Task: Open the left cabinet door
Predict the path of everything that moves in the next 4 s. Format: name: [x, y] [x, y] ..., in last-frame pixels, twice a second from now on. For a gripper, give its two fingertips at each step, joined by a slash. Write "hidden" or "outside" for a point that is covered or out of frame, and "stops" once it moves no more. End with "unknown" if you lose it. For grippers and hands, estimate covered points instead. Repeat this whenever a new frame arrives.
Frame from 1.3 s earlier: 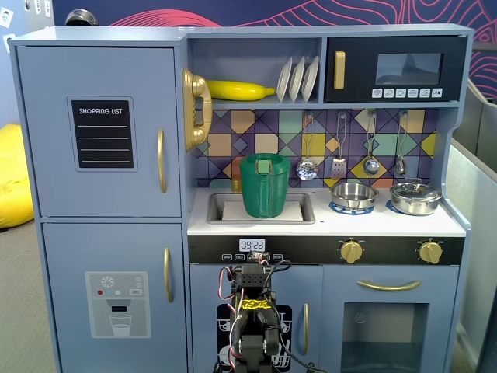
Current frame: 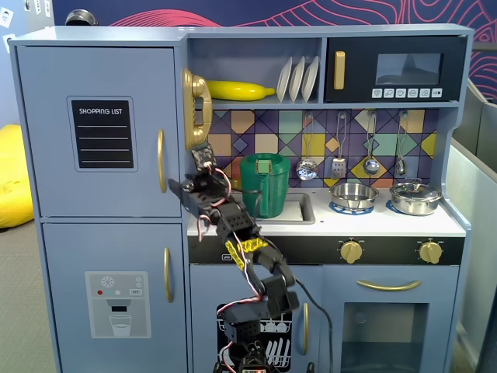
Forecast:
blue cabinet door with shopping list and gold handle: [103, 131] [103, 131] [95, 140] [95, 140] [91, 141] [74, 147] [64, 149] stops
gripper: [183, 176]/[176, 179] [148, 160]/[140, 163] [127, 170]/[122, 174] [169, 169]/[167, 170] [163, 161]/[163, 161] [106, 184]/[106, 184] [201, 205]/[200, 205] [260, 310]/[259, 310] [261, 334]/[260, 334]

